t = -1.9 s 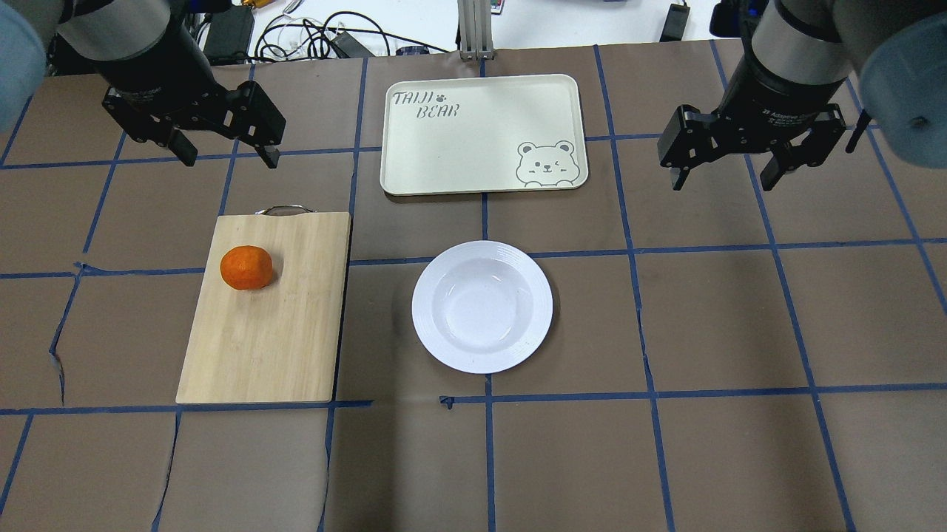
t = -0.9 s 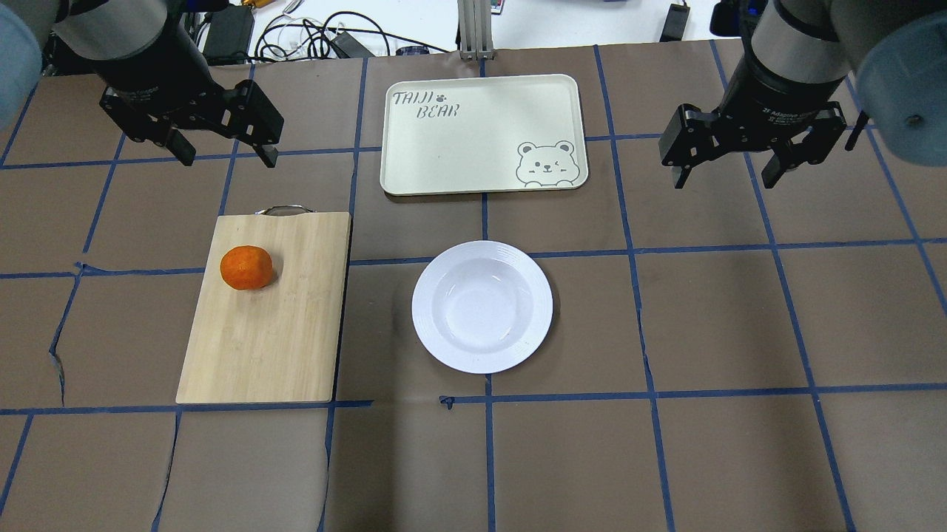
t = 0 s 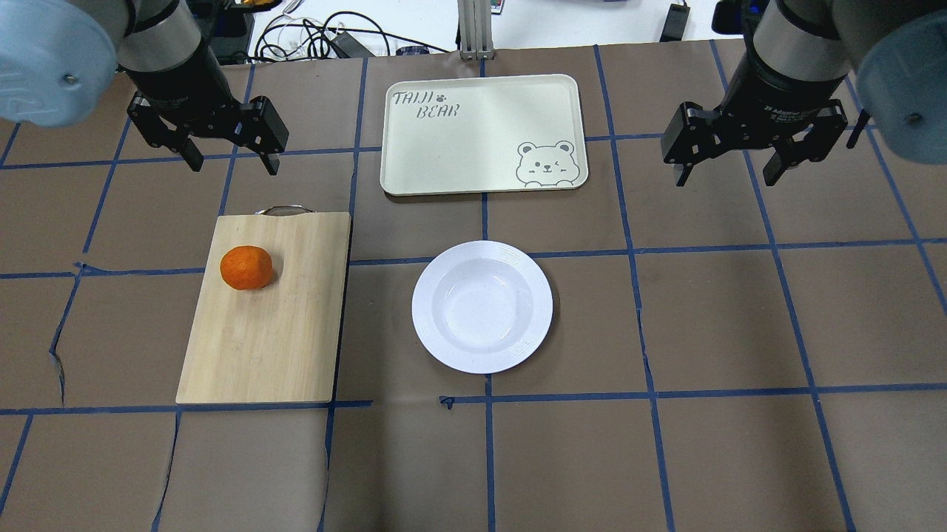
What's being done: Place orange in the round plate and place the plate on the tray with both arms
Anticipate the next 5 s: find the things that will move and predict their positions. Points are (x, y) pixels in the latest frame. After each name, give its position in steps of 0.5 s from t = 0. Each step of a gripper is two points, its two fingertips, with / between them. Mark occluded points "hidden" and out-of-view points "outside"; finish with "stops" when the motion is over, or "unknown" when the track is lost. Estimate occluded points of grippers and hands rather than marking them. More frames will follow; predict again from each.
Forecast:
orange: (247, 267) (247, 267) (251, 265) (264, 254) (277, 244) (378, 257) (462, 291) (472, 307) stops
robot's left gripper: (201, 167)/(271, 169) (204, 224)/(262, 225) (217, 257)/(266, 261) (222, 277)/(262, 277) (260, 251)/(301, 243) (362, 252)/(405, 242) (440, 289)/(483, 285) (453, 308)/(496, 306) (441, 271)/(495, 264) (357, 185)/(420, 177) (290, 163)/(364, 157)
robot's right gripper: (681, 180)/(761, 180) (681, 180)/(761, 181) (682, 179)/(762, 181) (682, 183)/(762, 185) (682, 184)/(762, 185) (682, 182)/(763, 184) (682, 180)/(763, 181) (682, 179)/(762, 181) (681, 180)/(760, 182) (673, 185)/(747, 188) (624, 174)/(687, 185)

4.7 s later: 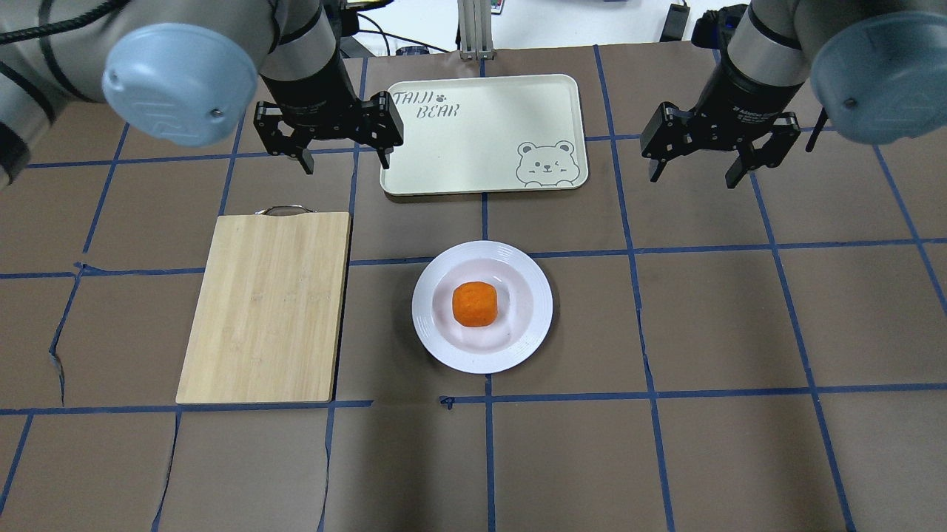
orange: (475, 304) (475, 304) (475, 304) (475, 304) (475, 304) (475, 304) (475, 304) (475, 303) (471, 293) (466, 273) (468, 248)
white round plate: (482, 306) (482, 306) (482, 306) (482, 306) (482, 306) (482, 306) (482, 306) (482, 305) (479, 295) (479, 276) (482, 239)
robot's left gripper: (317, 169)/(385, 163) (286, 163)/(361, 158) (282, 163)/(357, 157) (267, 180)/(343, 173) (234, 184)/(310, 174) (229, 190)/(308, 179) (226, 178)/(305, 167) stops
robot's right gripper: (657, 178)/(727, 184) (602, 183)/(659, 196) (553, 215)/(597, 232) (530, 231)/(569, 247) (513, 252)/(552, 263) (510, 267)/(547, 274) (499, 276)/(533, 279) (503, 280)/(526, 280) (513, 277)/(517, 277) (515, 256)/(518, 256) (516, 227)/(519, 227)

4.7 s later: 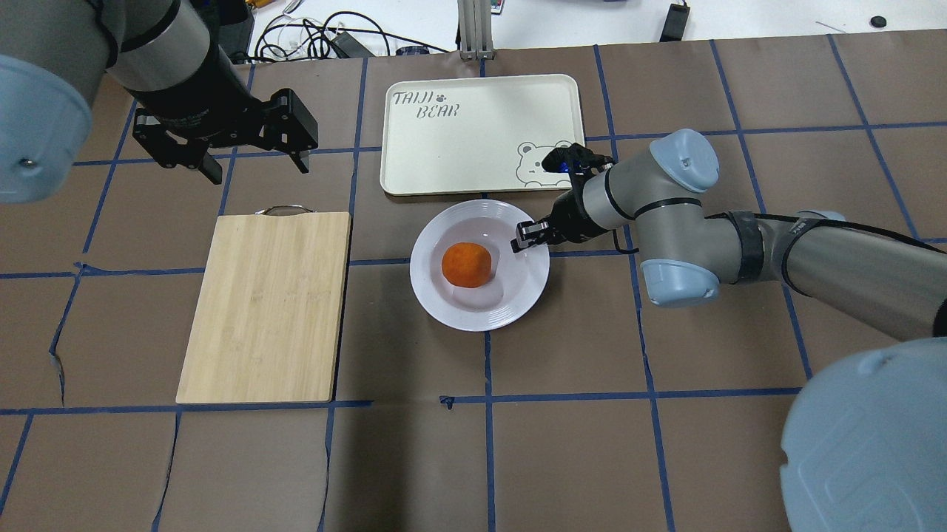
orange: (466, 265) (469, 235) (465, 182) (465, 130) (484, 118) (500, 108) (499, 110) (486, 122) (469, 137) stops
white round plate: (479, 265) (483, 221) (482, 171) (482, 126) (488, 125) (493, 127) (493, 129) stops
robot's right gripper: (515, 245)/(518, 244) (521, 208)/(524, 208) (526, 153)/(529, 154) (518, 126)/(521, 127) (521, 124)/(523, 125) (527, 126)/(530, 127) (528, 126)/(531, 127) (525, 124)/(536, 129) (544, 87)/(586, 102) (607, 109)/(665, 120) (646, 145)/(717, 152)

